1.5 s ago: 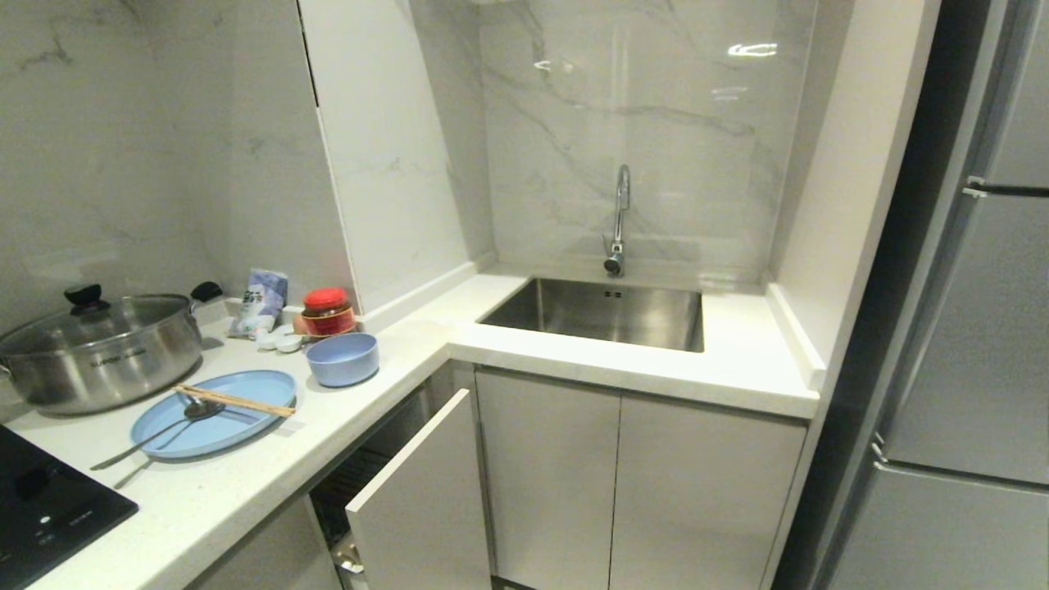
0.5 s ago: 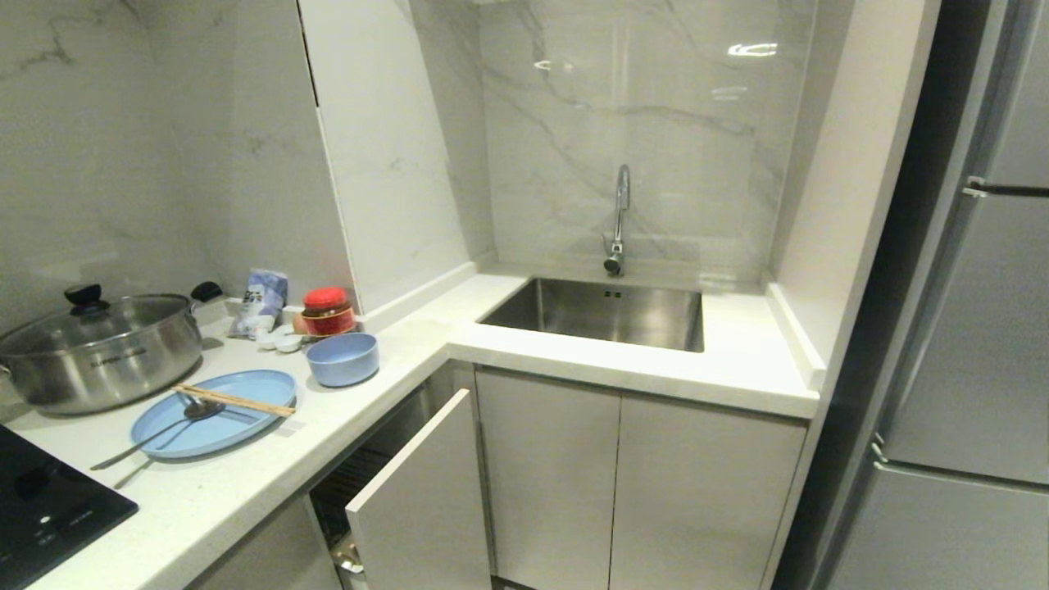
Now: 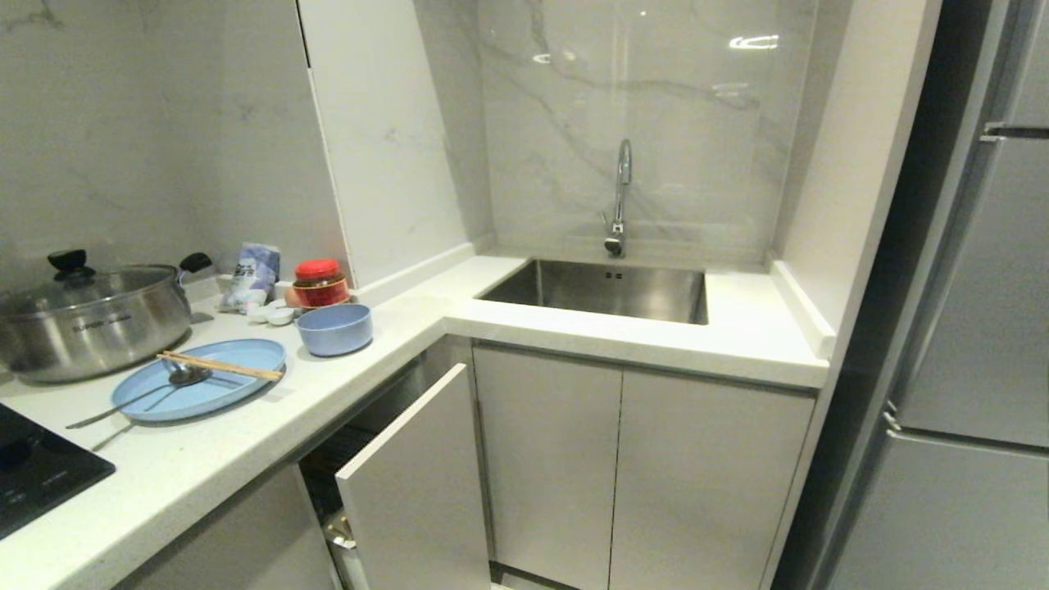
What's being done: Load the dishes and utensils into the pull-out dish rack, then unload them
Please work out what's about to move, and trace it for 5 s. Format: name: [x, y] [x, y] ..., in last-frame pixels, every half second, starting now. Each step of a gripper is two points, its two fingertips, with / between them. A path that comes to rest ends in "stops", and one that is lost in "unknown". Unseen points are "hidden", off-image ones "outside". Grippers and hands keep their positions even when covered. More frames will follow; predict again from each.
pull-out dish rack: [374, 497] [372, 487] [369, 476] [367, 467] stops
pair of wooden chopsticks: [220, 365] [214, 348] [207, 330] [202, 313] stops
robot's left gripper: outside outside outside outside outside outside outside [141, 229]/[143, 229] [306, 295]/[307, 294] [366, 318]/[368, 318] [381, 343]/[382, 343]

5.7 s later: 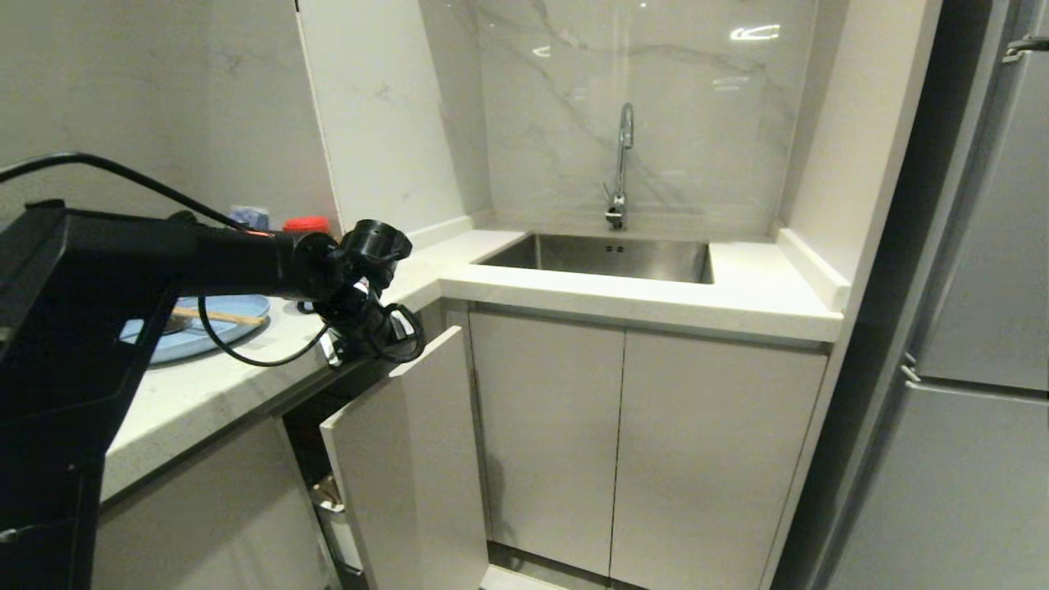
pull-out dish rack: [367, 467] [369, 468] [397, 475] [442, 489] [475, 498] stops
robot's left gripper: [378, 358]/[379, 357] [385, 377]/[386, 376] [414, 400]/[415, 400] [461, 418]/[462, 417] [513, 450]/[514, 449] [538, 477]/[540, 477] [535, 482]/[536, 482] [460, 392]/[461, 391] [244, 253]/[245, 253] outside outside

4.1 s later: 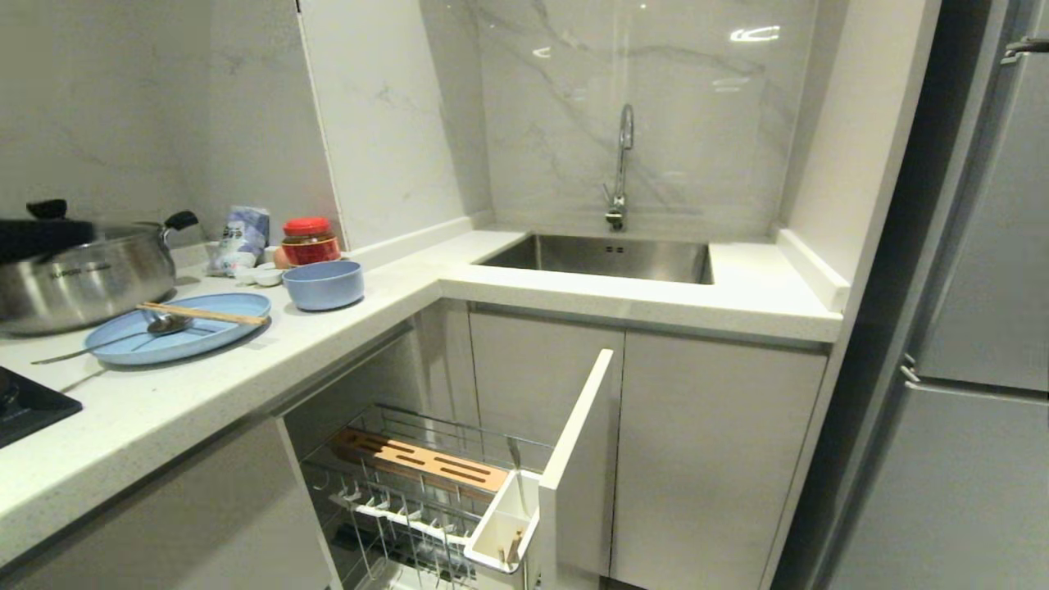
pull-out dish rack: [475, 498] [475, 498] [475, 498] [475, 498] [475, 497] [471, 492] [462, 483] [453, 473] [445, 462] [441, 458] [439, 456]
pair of wooden chopsticks: [202, 313] [202, 313] [202, 313] [201, 313] [198, 312] [174, 305] [126, 290] [70, 278] [9, 270] [3, 270] [0, 270]
robot's left gripper: [120, 243]/[122, 244] outside outside outside outside outside outside outside outside outside outside

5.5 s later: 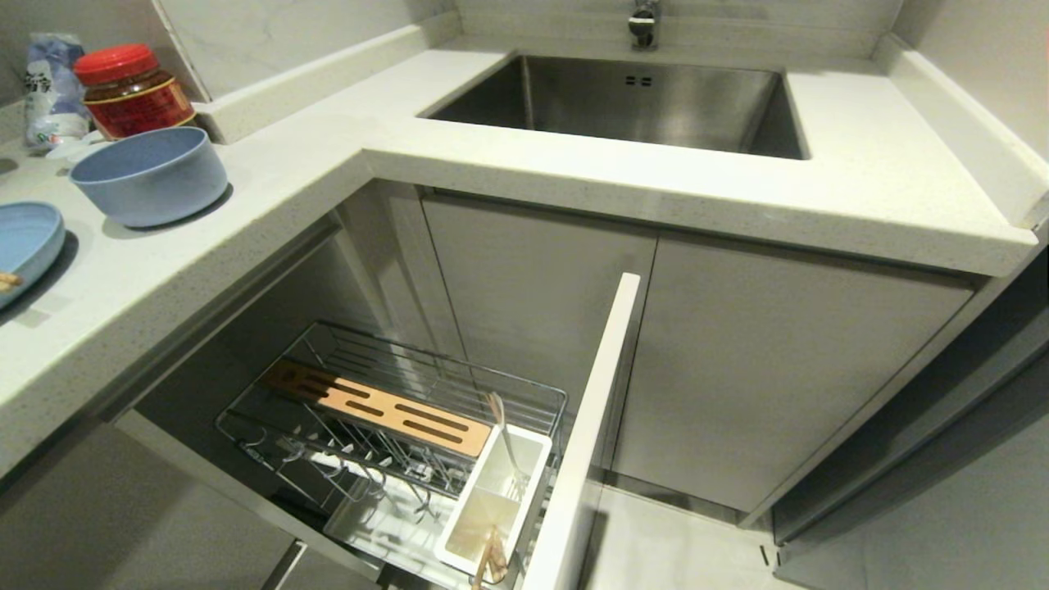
robot's left gripper: outside outside outside outside outside outside/[2, 253] outside/[19, 261] outside outside outside outside

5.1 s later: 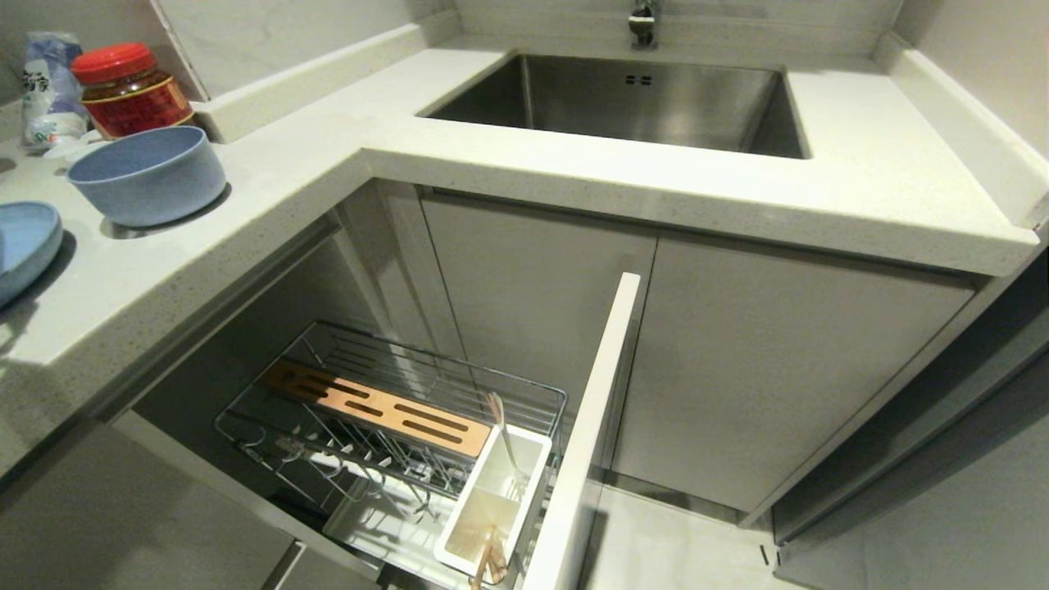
pair of wooden chopsticks: hidden [192, 239] [209, 325] [241, 456] [277, 525] [326, 543] [372, 548] [409, 546] [427, 552] [442, 549] [455, 531]
robot's left gripper: outside [152, 151]/[158, 145] [270, 352]/[279, 352] [255, 489]/[263, 492] [256, 560]/[262, 567] [311, 560]/[316, 567] [350, 571]/[354, 578] [379, 571]/[383, 578] [410, 565]/[414, 572] [425, 561]/[429, 566] [408, 554]/outside

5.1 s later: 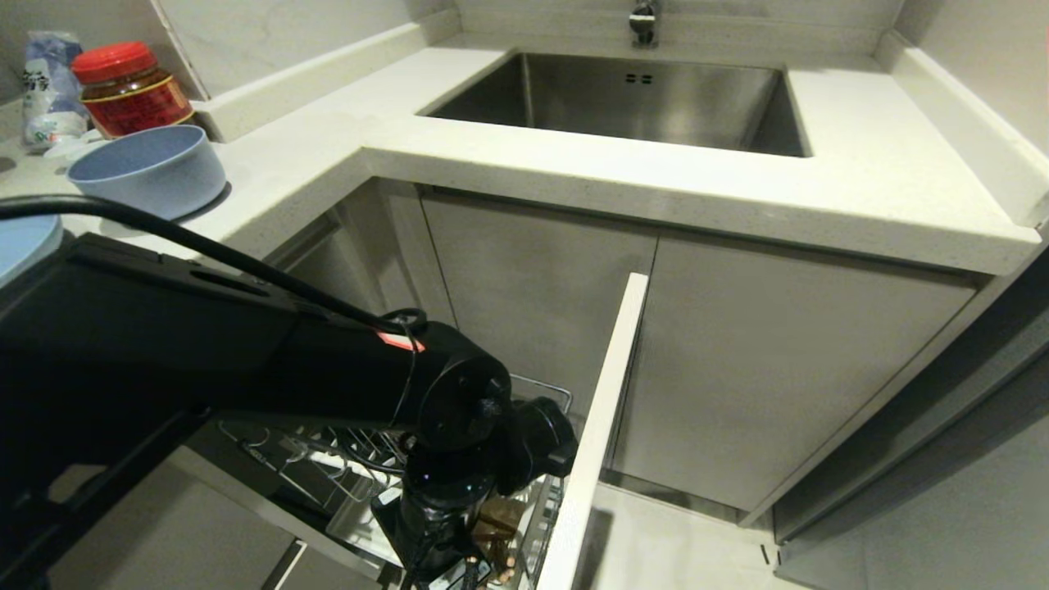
robot's left gripper: [405, 548]/outside [394, 519]/outside [343, 477]/[394, 533] [328, 416]/[330, 417] [237, 279]/[239, 280] outside outside outside outside outside outside

